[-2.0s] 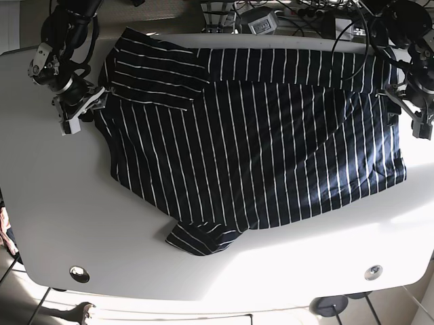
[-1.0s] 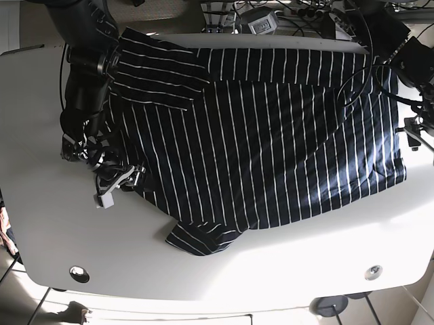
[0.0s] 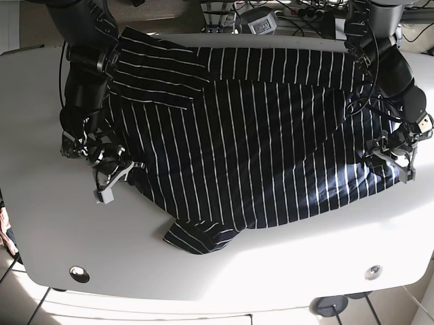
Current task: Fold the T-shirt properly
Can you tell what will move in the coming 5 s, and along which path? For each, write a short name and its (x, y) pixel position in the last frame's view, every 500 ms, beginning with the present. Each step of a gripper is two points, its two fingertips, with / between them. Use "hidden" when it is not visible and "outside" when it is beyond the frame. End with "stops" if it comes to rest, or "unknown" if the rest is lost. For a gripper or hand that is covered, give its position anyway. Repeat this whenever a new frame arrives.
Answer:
navy striped T-shirt: (244, 131) (239, 127) (218, 166) (254, 298) (220, 202) (224, 151) (225, 136) stops
robot's left gripper: (387, 157)/(368, 161) (380, 156)/(379, 156) (379, 243)/(378, 243) outside (381, 193)/(380, 193) (381, 114)/(380, 114) (392, 105)/(371, 101) (380, 152)/(357, 145) (395, 166)/(373, 162) (394, 187)/(371, 194) (363, 181)/(341, 184)
robot's right gripper: (139, 182)/(138, 182) (132, 175)/(131, 175) (87, 224)/(86, 224) outside (83, 179)/(82, 179) (96, 99)/(94, 99) (104, 91)/(72, 97) (104, 157)/(74, 158) (123, 165)/(100, 164) (113, 160)/(112, 160) (117, 160)/(116, 160)

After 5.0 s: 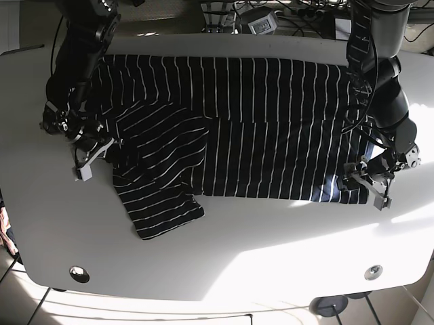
navy striped T-shirt: (225, 133) (224, 131) (229, 202) (234, 274) (248, 261) (233, 217) (218, 173) (233, 237) (238, 260) (233, 227) (232, 219)
robot's left gripper: (363, 181)/(341, 184) (346, 171)/(345, 171) (354, 194)/(353, 194) outside (403, 287)/(402, 286) (378, 131)/(377, 131) (363, 202)/(361, 201) (384, 324)/(383, 324) outside (391, 171)/(389, 171) (377, 138)/(376, 137)
robot's right gripper: (117, 160)/(116, 160) (115, 159)/(113, 159) (102, 190)/(100, 191) outside (55, 270)/(53, 270) (83, 114)/(81, 115) (77, 176)/(75, 177) (61, 291)/(59, 291) outside (84, 152)/(82, 152) (84, 123)/(82, 123)

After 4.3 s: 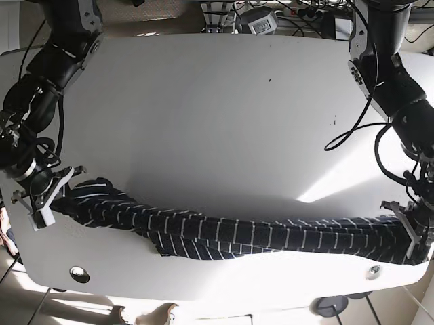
navy striped T-shirt: (234, 230) (232, 222) (231, 214) (227, 225) (226, 277) (228, 230) (227, 181) (224, 164) stops
robot's left gripper: (412, 251)/(411, 250) (381, 106)/(380, 106) (375, 210)/(373, 210) (371, 288)/(370, 288) outside (390, 248)/(389, 248) (362, 109)/(360, 109) (369, 120)/(368, 120) (393, 133)/(374, 130) (377, 111)/(357, 108) (353, 103)/(350, 103)
robot's right gripper: (72, 216)/(70, 217) (87, 101)/(85, 102) (74, 171)/(72, 171) (84, 265)/(82, 266) outside (77, 223)/(75, 223) (71, 114)/(69, 114) (80, 120)/(78, 121) (94, 137)/(66, 141) (101, 111)/(74, 114) (94, 112)/(91, 112)

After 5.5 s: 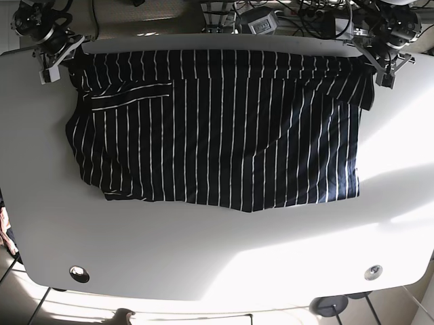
navy striped T-shirt: (217, 126) (218, 124) (219, 124) (220, 124) (220, 124) (221, 123) (222, 120) (222, 118) (222, 125) (221, 135) (221, 145)
robot's left gripper: (371, 75)/(368, 74) (390, 110)/(371, 106) (389, 120)/(369, 115) (388, 158)/(362, 159) (362, 166)/(338, 168) (350, 167)/(349, 167) (365, 177)/(363, 176) (363, 170)/(362, 170) (356, 167)/(355, 167) (360, 167)/(359, 167) (359, 187)/(358, 187)
robot's right gripper: (80, 70)/(77, 70) (77, 124)/(45, 125) (101, 162)/(73, 159) (100, 153)/(99, 153) (101, 153)/(100, 153) (98, 159)/(96, 159) (85, 163)/(84, 163) (102, 160)/(69, 166) (128, 191)/(104, 190) (126, 199)/(124, 199) (105, 240)/(104, 240)

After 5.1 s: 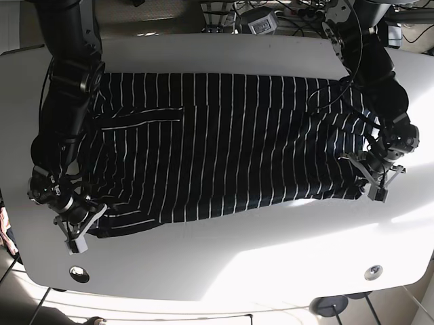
navy striped T-shirt: (220, 147) (223, 146) (227, 137) (231, 121) (229, 115) (227, 109) (227, 106) (231, 107) (231, 106) (232, 105) (229, 109)
robot's left gripper: (359, 186)/(358, 185) (357, 185)/(355, 185) (366, 185)/(365, 185) (370, 149)/(369, 149) (368, 119)/(367, 118) (397, 144)/(374, 140) (373, 142)/(353, 141) (377, 152)/(376, 152) (392, 113)/(387, 112) (401, 119)/(381, 114) (385, 97)/(367, 93)
robot's right gripper: (107, 236)/(105, 237) (108, 228)/(106, 228) (95, 194)/(94, 195) (105, 138)/(103, 139) (101, 116)/(99, 116) (112, 116)/(85, 123) (117, 120)/(91, 126) (117, 119)/(91, 126) (117, 119)/(91, 126) (123, 128)/(100, 134) (128, 100)/(123, 100)

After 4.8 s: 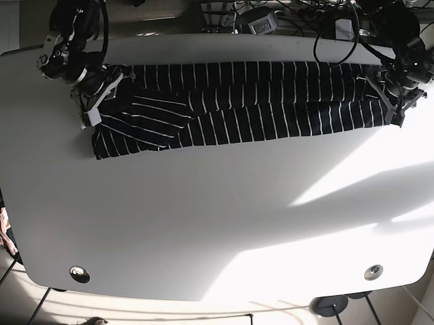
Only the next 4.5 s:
navy striped T-shirt: (232, 105) (224, 115) (218, 123) (218, 123) (219, 122) (184, 126) (176, 127) (176, 127) (176, 127) (183, 126)
robot's left gripper: (389, 105)/(369, 100) (372, 114)/(354, 109) (389, 124)/(365, 124) (383, 108)/(365, 114) (355, 110)/(351, 110) (257, 135)/(252, 132) (216, 148)/(211, 146) (202, 150)/(181, 143) (246, 154)/(225, 143) (277, 127)/(265, 121)
robot's right gripper: (128, 107)/(123, 108) (110, 116)/(106, 116) (107, 119)/(103, 119) (107, 119)/(103, 119) (108, 119)/(104, 119) (110, 120)/(106, 120) (110, 120)/(106, 120) (110, 120)/(106, 120) (117, 137)/(113, 138) (97, 149)/(93, 149)

